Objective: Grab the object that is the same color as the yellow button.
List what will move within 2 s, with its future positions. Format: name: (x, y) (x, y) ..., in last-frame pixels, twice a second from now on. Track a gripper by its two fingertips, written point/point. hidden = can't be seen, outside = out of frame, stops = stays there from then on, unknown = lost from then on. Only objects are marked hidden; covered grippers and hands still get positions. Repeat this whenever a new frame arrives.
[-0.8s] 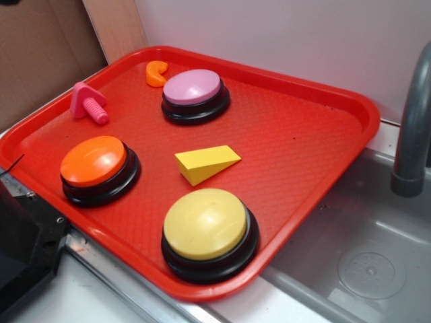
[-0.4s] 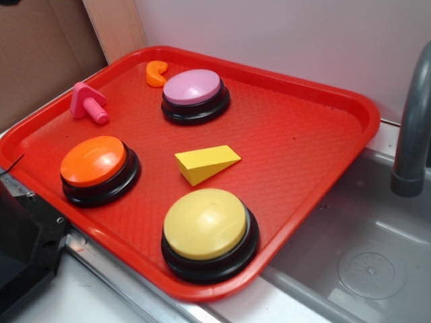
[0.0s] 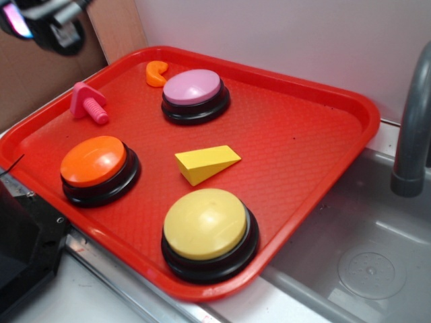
robot's right gripper: (39, 26)/(75, 35) (146, 93)/(185, 104) (182, 135)/(221, 154) (188, 155)/(226, 176) (188, 156)/(217, 172)

